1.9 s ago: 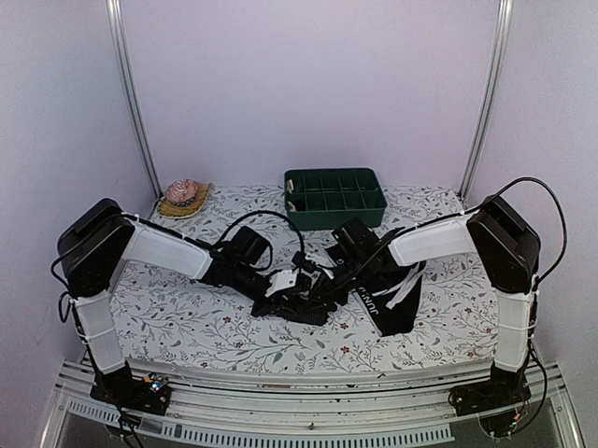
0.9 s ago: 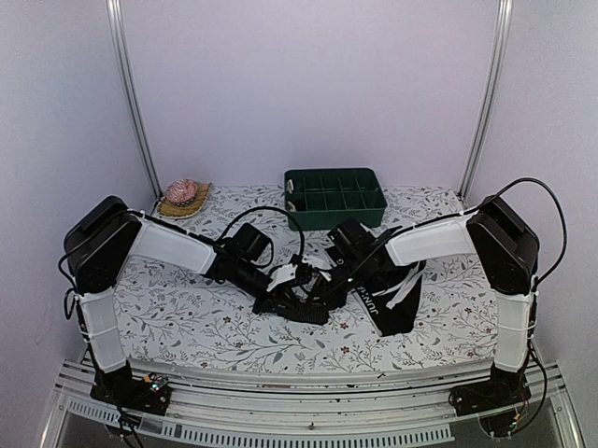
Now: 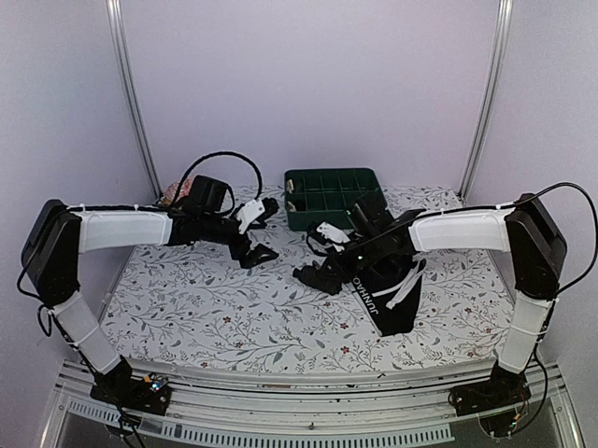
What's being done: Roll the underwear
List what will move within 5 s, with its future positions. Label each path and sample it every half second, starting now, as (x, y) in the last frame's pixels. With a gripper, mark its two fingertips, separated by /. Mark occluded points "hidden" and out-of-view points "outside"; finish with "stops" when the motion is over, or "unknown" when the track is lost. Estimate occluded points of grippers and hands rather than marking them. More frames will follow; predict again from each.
dark striped rolled underwear: (318, 279) (320, 205) (316, 179) (317, 187) (336, 170) (335, 172) (318, 174) (286, 189) (276, 205) (268, 221) (267, 223)
green divided organizer box: (335, 198) (335, 198) (335, 198) (335, 198) (334, 200) (324, 209) (309, 229) (300, 239) stops
robot's left gripper: (265, 226)/(276, 256) (267, 192)/(285, 202) (269, 197)/(288, 205) (280, 191)/(298, 205) (301, 205)/(306, 213) (301, 225)/(303, 230) (289, 257)/(289, 259) (263, 219)/(269, 238) (222, 199)/(240, 221) (232, 193)/(250, 209) (237, 198)/(253, 213)
robot's right gripper: (320, 275)/(322, 273) (326, 192)/(329, 190) (321, 176)/(324, 175) (326, 182)/(330, 181) (340, 167)/(344, 167) (339, 170)/(343, 170) (321, 174)/(324, 173) (288, 188)/(290, 187) (274, 215)/(277, 214) (270, 219)/(273, 218) (270, 224)/(273, 223)

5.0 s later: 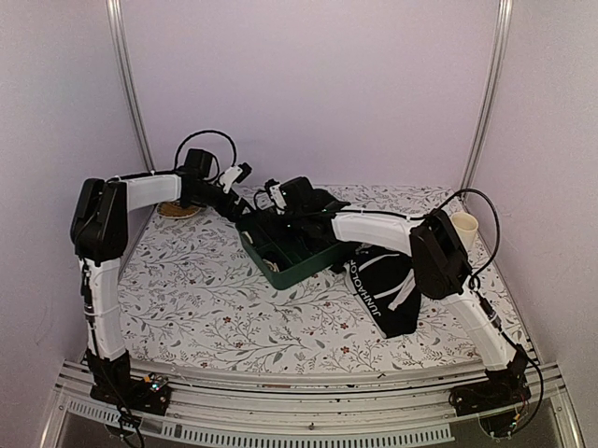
dark striped rolled underwear: (267, 223) (269, 224) (277, 228) (291, 237) (293, 237) (296, 227) hidden hidden hidden hidden hidden
green divided organizer box: (300, 240) (300, 240) (305, 242) (323, 257) (325, 258) (321, 243) (319, 236) (317, 229) (316, 223) (318, 200) (318, 198)
black underwear with white trim: (386, 287) (386, 287) (387, 287) (393, 293) (395, 294) (396, 294) (396, 294) (395, 294) (394, 294) (393, 296) (378, 304)
robot's left gripper: (237, 198)/(253, 213) (242, 204)/(256, 221) (257, 215)/(262, 222) (274, 231)/(276, 234) (272, 228)/(276, 234) (262, 205)/(272, 217) (241, 178)/(259, 199) (304, 253)/(308, 287) (301, 231)/(309, 263) (296, 198)/(308, 227) (292, 204)/(303, 235)
robot's right gripper: (270, 224)/(273, 223) (272, 227)/(275, 226) (277, 233)/(280, 232) (293, 247)/(296, 246) (288, 242)/(306, 236) (304, 220)/(328, 208) (335, 261)/(360, 245) (374, 272)/(404, 262) (380, 268)/(410, 261) (371, 286)/(402, 277) (355, 298)/(384, 288)

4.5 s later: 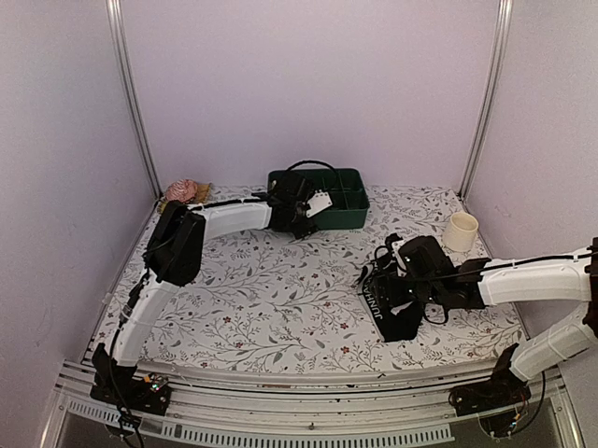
black underwear with white trim: (392, 296) (377, 304) (361, 313) (317, 318) (316, 316) (316, 316) (316, 316) (312, 308) (311, 319) (314, 323) (316, 324)
robot's left gripper: (297, 197)/(309, 225) (290, 205)/(302, 236) (255, 234)/(269, 266) (250, 235)/(265, 264) (257, 264)/(265, 278) (253, 274)/(259, 281) (260, 281)/(262, 284) (264, 265)/(264, 265) (263, 299)/(263, 300) (269, 330)/(269, 330) (272, 329)/(272, 329)
robot's right gripper: (371, 287)/(401, 278) (354, 300)/(383, 289) (323, 312)/(349, 300) (277, 337)/(298, 317) (308, 296)/(336, 276) (313, 296)/(342, 275) (316, 289)/(347, 269) (321, 285)/(352, 262) (330, 251)/(360, 230) (284, 242)/(307, 226) (278, 290)/(295, 274)

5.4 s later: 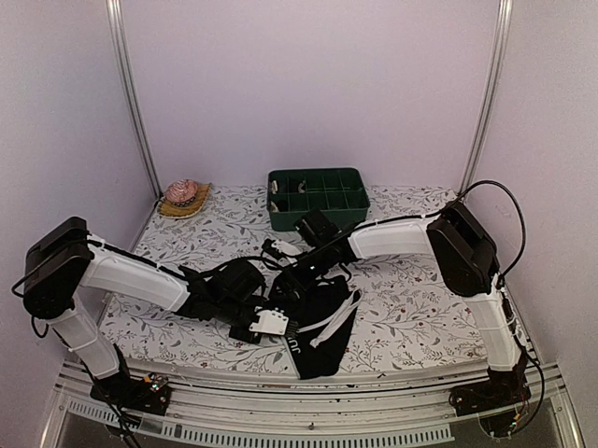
robot's left gripper: (273, 329)/(273, 329) (274, 329)/(274, 329) (270, 325)/(270, 325) (266, 314)/(265, 314) (269, 318)/(269, 318) (269, 319)/(269, 319) (268, 320)/(268, 320) (268, 311)/(268, 311) (274, 290)/(274, 290) (274, 285)/(274, 285) (271, 282)/(271, 282)
robot's right gripper: (271, 298)/(286, 281) (280, 289)/(280, 289) (286, 259)/(286, 259) (316, 276)/(316, 276) (327, 310)/(334, 301) (332, 318)/(343, 297) (323, 327)/(327, 309) (306, 326)/(311, 302) (294, 327)/(300, 300) (308, 308)/(313, 297) (317, 288)/(318, 287)

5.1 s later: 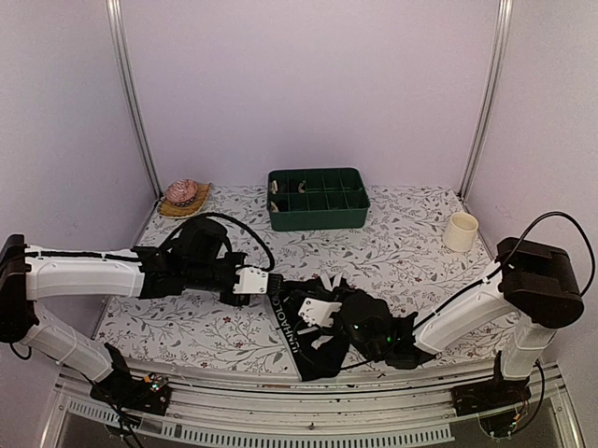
black underwear with white trim: (313, 323) (312, 316) (310, 317) (309, 323) (307, 324) (307, 324) (308, 321) (308, 306) (272, 256) (301, 293) (292, 290)
robot's left gripper: (271, 282)/(271, 282) (270, 270)/(270, 270) (271, 263)/(271, 263) (270, 269)/(270, 270) (269, 274)/(269, 274) (269, 274)/(269, 274) (269, 274)/(269, 274) (262, 242)/(262, 242) (257, 208)/(257, 208) (236, 227)/(236, 227) (230, 249)/(230, 249)
robot's right gripper: (318, 289)/(319, 288) (321, 267)/(322, 265) (315, 291)/(320, 282) (307, 323)/(315, 302) (294, 317)/(303, 299) (296, 315)/(301, 304) (296, 309)/(296, 309) (325, 257)/(325, 257) (337, 239)/(338, 238) (351, 213)/(351, 212) (347, 225)/(347, 225)

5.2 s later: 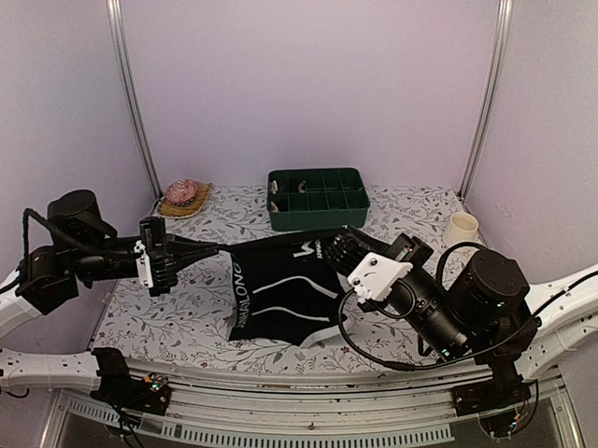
black underwear with white trim: (288, 288) (314, 291) (326, 282) (324, 279) (322, 282) (320, 293) (322, 294) stops
robot's left gripper: (219, 248)/(219, 248) (246, 246)/(246, 246) (278, 234)/(278, 234) (275, 231)/(275, 231) (274, 257)/(274, 257) (277, 276)/(277, 276) (278, 295)/(278, 295) (277, 305)/(274, 311) (276, 287)/(268, 310) (279, 255)/(278, 275) (274, 262)/(274, 282)
robot's right gripper: (346, 228)/(346, 228) (362, 199)/(362, 198) (352, 203)/(353, 203) (349, 207)/(349, 207) (345, 240)/(345, 240) (359, 284)/(359, 284) (361, 306)/(362, 306) (359, 315)/(363, 308) (347, 316)/(360, 292) (320, 325)/(327, 302) (309, 322)/(311, 310)

